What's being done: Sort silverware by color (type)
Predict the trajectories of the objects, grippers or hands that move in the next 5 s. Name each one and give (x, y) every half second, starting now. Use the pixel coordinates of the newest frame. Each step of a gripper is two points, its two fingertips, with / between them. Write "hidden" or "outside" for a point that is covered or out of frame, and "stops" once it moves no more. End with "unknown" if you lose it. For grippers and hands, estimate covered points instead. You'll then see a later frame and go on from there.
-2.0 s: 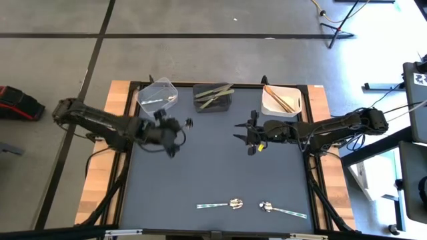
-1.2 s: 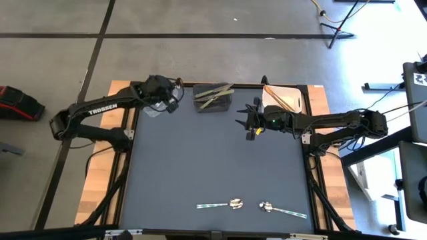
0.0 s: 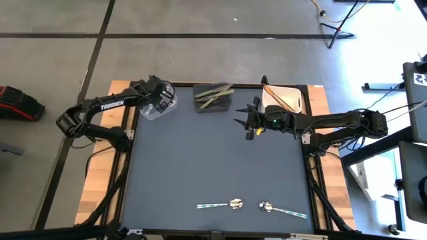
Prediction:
silver spoon with pale green handle: (221, 205) (221, 205) (221, 205) (221, 205) (221, 205) (220, 201) (217, 195) (206, 168) (190, 140) (171, 118) (155, 100)
robot's left gripper: (155, 94)/(158, 96) (188, 112)/(189, 115) (204, 156)/(204, 161) (219, 196)/(219, 201) (222, 202)/(222, 206) (220, 205)/(220, 206) (219, 199)/(219, 201) (210, 170)/(210, 172) (188, 133)/(189, 134) (159, 105)/(160, 106) (157, 96)/(158, 97)
robot's right gripper: (234, 118)/(236, 110) (234, 120)/(235, 112) (234, 145)/(233, 136) (246, 176)/(243, 168) (260, 197)/(255, 188) (261, 202)/(257, 193) (258, 196)/(255, 188) (245, 174)/(243, 166) (236, 147)/(235, 139) (234, 127)/(235, 119) (234, 121)/(235, 113)

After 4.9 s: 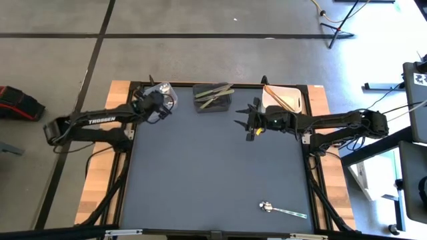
silver spoon with pale green handle: (282, 210) (282, 210) (282, 210) (282, 210) (282, 210) (281, 208) (275, 202) (252, 181) (228, 160) (208, 141) (204, 133)
robot's left gripper: (157, 97)/(159, 98) (158, 96)/(161, 99) (189, 118)/(190, 122) (195, 139)/(195, 144) (193, 157)/(192, 162) (191, 166)/(190, 171) (191, 166)/(190, 171) (195, 156)/(195, 161) (202, 150)/(203, 158) (207, 138)/(208, 147) (207, 126)/(209, 134)
robot's right gripper: (234, 120)/(236, 113) (234, 121)/(235, 113) (246, 149)/(247, 142) (261, 180)/(260, 172) (273, 207)/(275, 199) (283, 214)/(286, 207) (276, 207)/(277, 205) (241, 180)/(241, 179) (217, 153)/(217, 153) (211, 141)/(211, 140) (207, 134)/(207, 133)

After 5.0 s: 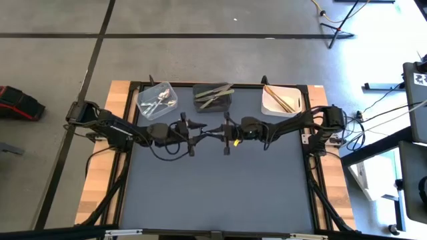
silver spoon with pale green handle: (204, 133) (202, 133) hidden hidden hidden (153, 110) hidden (154, 110) stops
robot's left gripper: (207, 126)/(209, 134) (207, 133)/(208, 134) (199, 123)/(200, 123) (169, 95)/(170, 96) (157, 95)/(157, 96) (153, 95)/(156, 98) (171, 97)/(174, 101) (189, 134)/(189, 139) (179, 136)/(179, 141) (174, 134)/(174, 139) (172, 133)/(172, 138)
robot's right gripper: (207, 134)/(207, 133) (206, 135)/(206, 133) (220, 138)/(219, 131) (227, 145)/(227, 139) (227, 144)/(226, 138) (227, 145)/(226, 138) (230, 139)/(230, 132) (241, 139)/(241, 139) (253, 138)/(253, 138) (263, 136)/(263, 135) (265, 137)/(265, 137)

